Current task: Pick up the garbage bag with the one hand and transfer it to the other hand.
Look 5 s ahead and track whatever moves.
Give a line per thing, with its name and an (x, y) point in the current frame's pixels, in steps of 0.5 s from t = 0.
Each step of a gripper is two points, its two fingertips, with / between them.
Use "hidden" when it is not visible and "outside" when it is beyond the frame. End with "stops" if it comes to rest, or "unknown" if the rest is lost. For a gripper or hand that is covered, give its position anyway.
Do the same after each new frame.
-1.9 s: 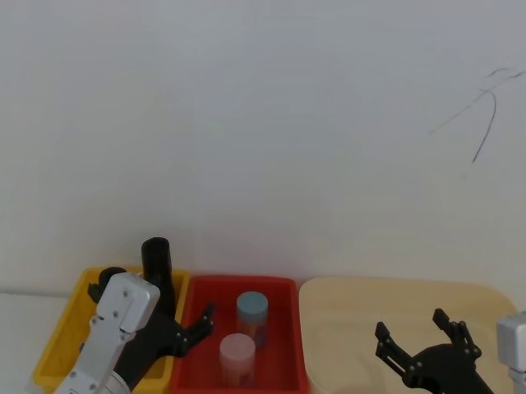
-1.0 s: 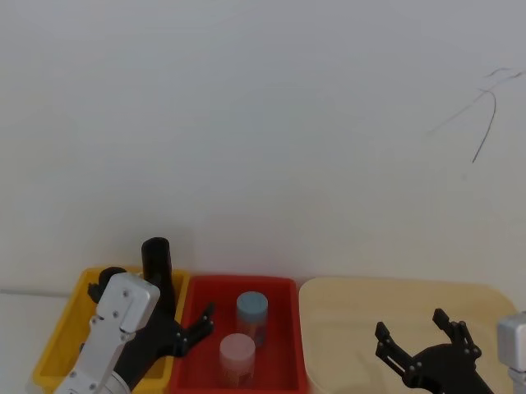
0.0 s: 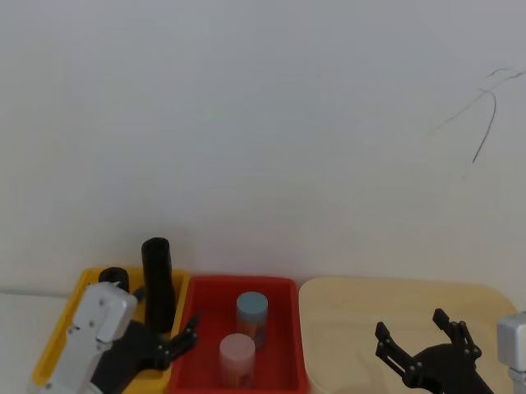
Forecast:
black garbage bag roll: (115, 321) (115, 321) (115, 321) (115, 321) (115, 321) (115, 321) (115, 321) (116, 320) (126, 310) (148, 273) (177, 259)
robot's left gripper: (143, 291)/(194, 319) (102, 304)/(153, 328) (78, 307)/(128, 323) (83, 292)/(132, 306) (86, 290)/(135, 304) (94, 285)/(142, 299) (104, 284)/(138, 294) (112, 286)/(133, 293) (123, 279)/(141, 286) (145, 243)/(162, 252) (176, 202)/(191, 214)
robot's right gripper: (378, 325)/(434, 311) (378, 325)/(434, 311) (378, 325)/(434, 311) (378, 325)/(434, 311) (378, 325)/(434, 311) (378, 325)/(434, 311) (378, 325)/(434, 311) (378, 325)/(434, 311) (367, 324)/(421, 303) (343, 336)/(391, 304) (315, 360)/(355, 313)

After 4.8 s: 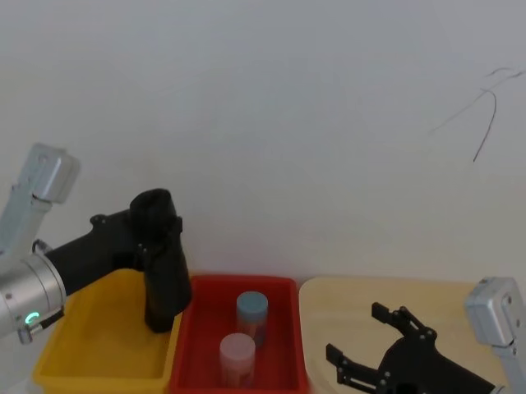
black garbage bag roll: (162, 251) (199, 271) (235, 295) (270, 331) (283, 337) (290, 339) (294, 341) (294, 341) (298, 339) (312, 333) (341, 323)
robot's left gripper: (162, 211)/(178, 222) (200, 208)/(214, 222) (246, 251)/(257, 270) (285, 290)/(293, 313) (298, 297)/(306, 320) (307, 301)/(315, 323) (314, 303)/(323, 325) (317, 303)/(326, 325) (317, 299)/(330, 330) (306, 290)/(330, 344) (260, 287)/(286, 335)
robot's right gripper: (327, 349)/(371, 308) (296, 381)/(331, 325) outside/(300, 339) outside/(294, 337) outside/(296, 354) outside/(286, 354) outside/(272, 349) (244, 390)/(261, 357) (248, 384)/(263, 355) (267, 371)/(284, 344) (300, 351)/(317, 326)

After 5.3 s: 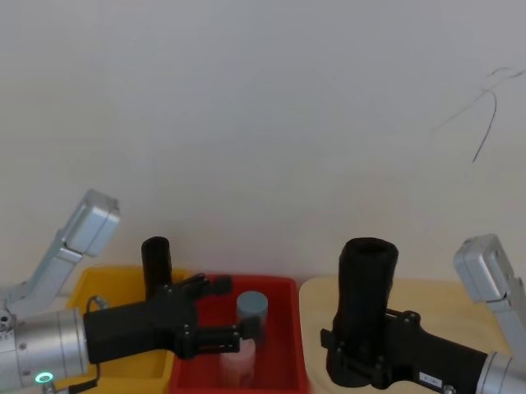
black garbage bag roll: (361, 311) (385, 288) (405, 273) (416, 302) (432, 373) (438, 373) stops
robot's left gripper: (233, 283)/(259, 326) (203, 274)/(233, 308) (176, 267)/(213, 292) (147, 266)/(191, 283) (118, 273)/(166, 281) (105, 279)/(154, 283) (102, 281)/(151, 284) stops
robot's right gripper: (321, 334)/(340, 312) (349, 308)/(370, 290) (372, 289)/(394, 275) (379, 289)/(403, 275) (371, 296)/(412, 272) (370, 297)/(412, 272) (347, 311)/(386, 281) (322, 319)/(358, 287) (299, 331)/(334, 299) (273, 341)/(304, 304) (253, 348)/(282, 309)

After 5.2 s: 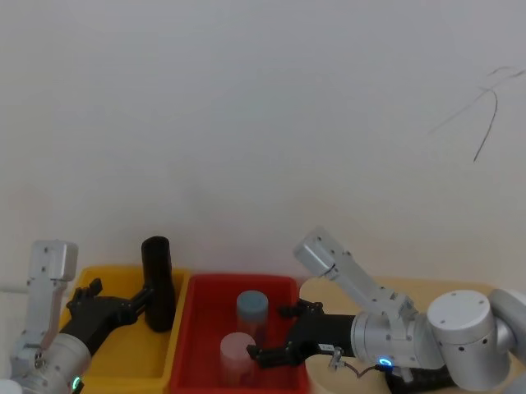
toothpick jar with pink lid: (238, 361) (238, 361) (238, 361) (238, 361) (238, 361) (238, 361) (240, 356) (254, 327) (299, 292) (358, 263) (366, 323)
robot's right gripper: (248, 351)/(276, 312) (237, 357)/(265, 318) (227, 361)/(254, 322) (221, 362)/(248, 325) (215, 367)/(241, 330) (216, 363)/(237, 335) (220, 357)/(238, 334) (233, 323)/(252, 301) (280, 269)/(302, 249) (341, 254)/(367, 237) (361, 288)/(385, 273)

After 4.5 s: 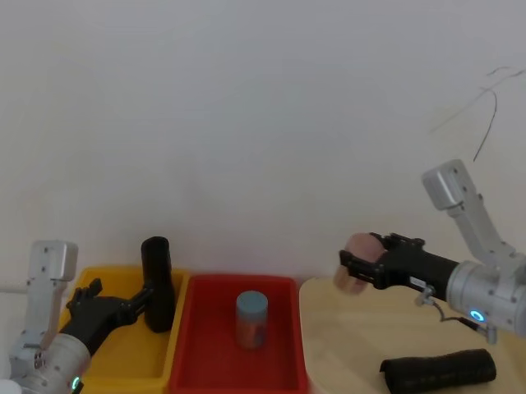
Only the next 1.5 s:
toothpick jar with pink lid: (358, 263) (366, 323) (355, 331) (356, 327)
robot's right gripper: (341, 254)/(367, 237) (361, 288)/(385, 273) (355, 290)/(393, 266) (359, 253)/(403, 232)

